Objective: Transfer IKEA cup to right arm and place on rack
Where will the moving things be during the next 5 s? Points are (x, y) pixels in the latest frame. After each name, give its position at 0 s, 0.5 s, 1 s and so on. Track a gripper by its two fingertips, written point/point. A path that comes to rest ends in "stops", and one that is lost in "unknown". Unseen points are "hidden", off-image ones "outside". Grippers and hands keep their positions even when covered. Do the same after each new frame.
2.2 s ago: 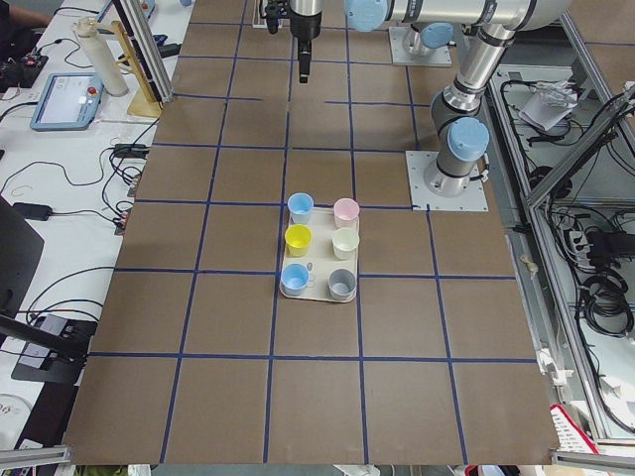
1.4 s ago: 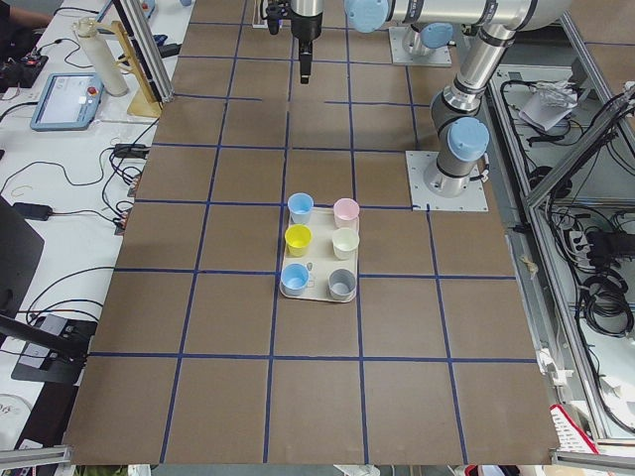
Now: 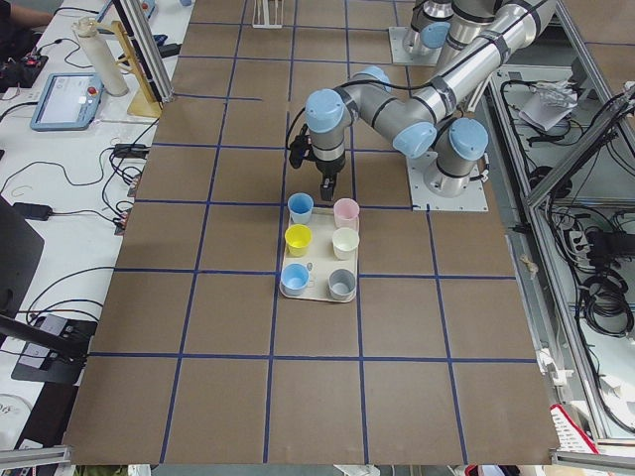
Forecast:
pink cup: (346, 212) (346, 212) (346, 212) (346, 212) (346, 213) (346, 213) (345, 204) (342, 185) (339, 165) (332, 126) (317, 56)
robot's left gripper: (331, 198)/(337, 171) (329, 216)/(341, 193) (327, 220)/(344, 199) (327, 223)/(344, 202) (329, 222)/(344, 204) (332, 223)/(345, 208) (335, 223)/(343, 213) (338, 218)/(339, 217) (337, 195)/(337, 195) (326, 133)/(326, 133) (314, 67)/(314, 66)

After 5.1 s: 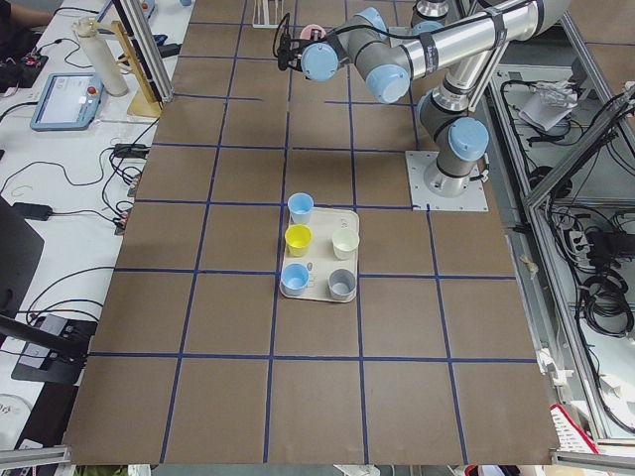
robot's left gripper: (311, 53)/(311, 52) (308, 8)/(308, 7) outside outside outside outside outside outside outside (312, 1)/outside (303, 37)/(298, 7)

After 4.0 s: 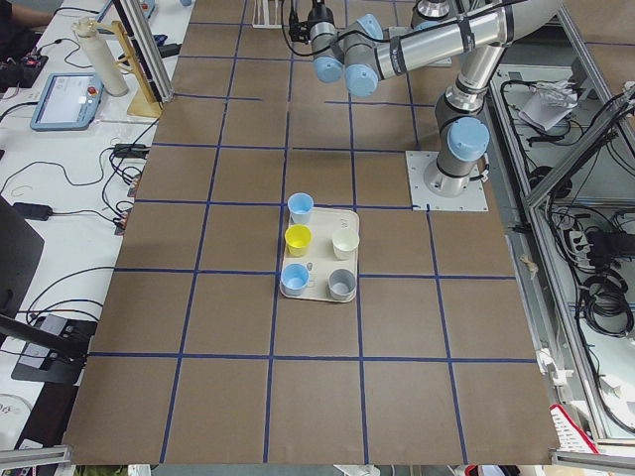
robot's left gripper: outside (312, 2)/outside (303, 39)/(298, 9) (306, 76)/(303, 45) (311, 106)/(311, 80) (307, 95)/(311, 74) (304, 91)/(308, 72) (303, 89)/(307, 69) (302, 88)/(304, 68) (307, 85)/(308, 65) (305, 82)/(307, 62)

